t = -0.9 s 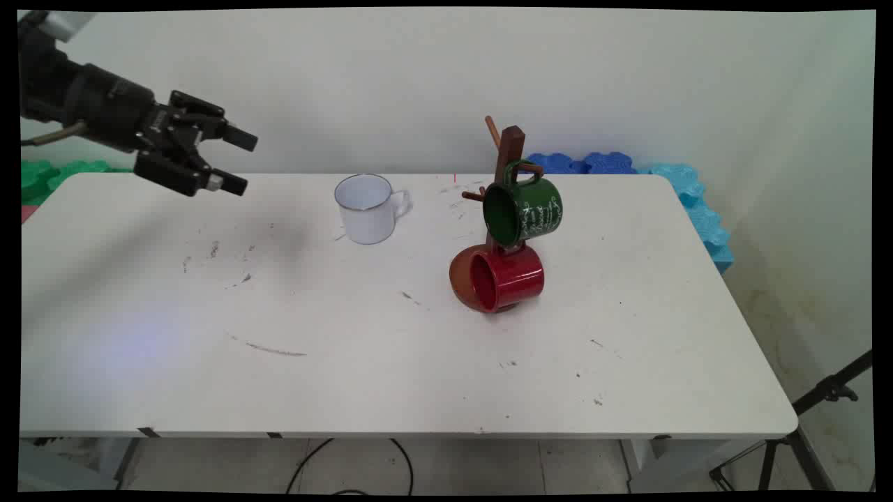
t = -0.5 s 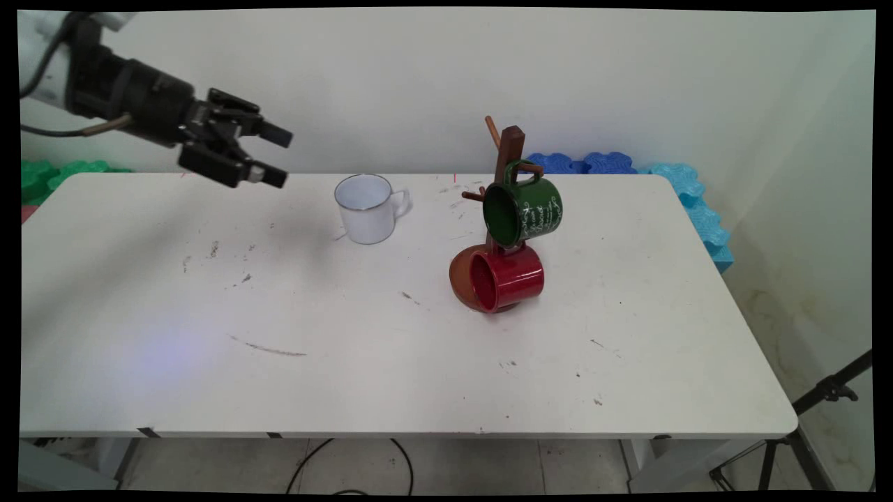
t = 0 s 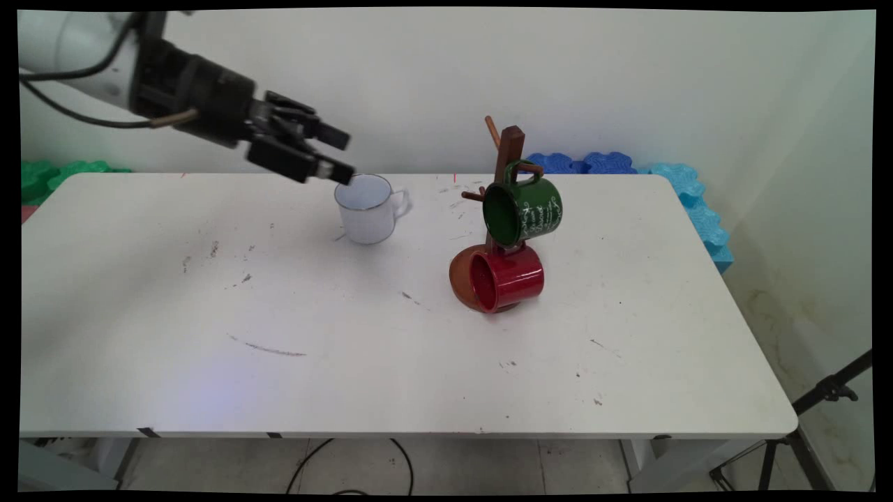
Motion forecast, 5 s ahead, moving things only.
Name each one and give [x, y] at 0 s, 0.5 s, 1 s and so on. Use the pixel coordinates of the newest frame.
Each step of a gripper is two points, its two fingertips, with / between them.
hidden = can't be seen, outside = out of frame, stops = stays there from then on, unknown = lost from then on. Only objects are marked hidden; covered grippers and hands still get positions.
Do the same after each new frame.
green mug with white lettering: [523, 208] [523, 208] [523, 208] [523, 208] [524, 208] [525, 208] [537, 207] [546, 206] stops
black two-finger gripper: [352, 176]/[347, 141] [437, 201]/[417, 168] [491, 238]/[463, 208] [538, 246]/[504, 218] [552, 243]/[518, 217] [564, 239]/[529, 215] [567, 236]/[548, 222] [569, 234]/[558, 225] [572, 236]/[563, 228] stops

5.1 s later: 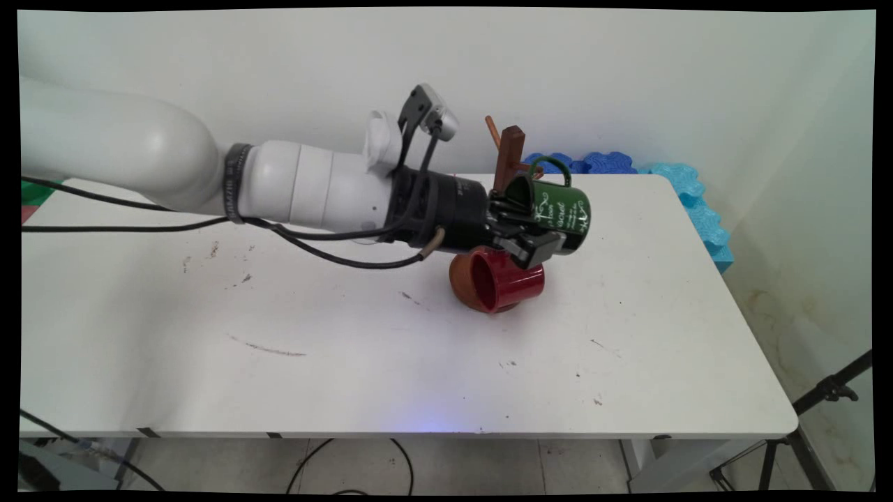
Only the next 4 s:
green mug with white lettering: [548, 212] [507, 212] [458, 212] [396, 208] [352, 213] [332, 222] [329, 234] [337, 245] [344, 254]
black two-finger gripper: [568, 243]/[560, 234] [522, 245]/[515, 236] [466, 245]/[462, 237] [400, 242]/[397, 233] [349, 247]/[347, 238] [327, 252]/[328, 244] [323, 262]/[324, 253] [329, 271]/[331, 263] [336, 280]/[338, 271]

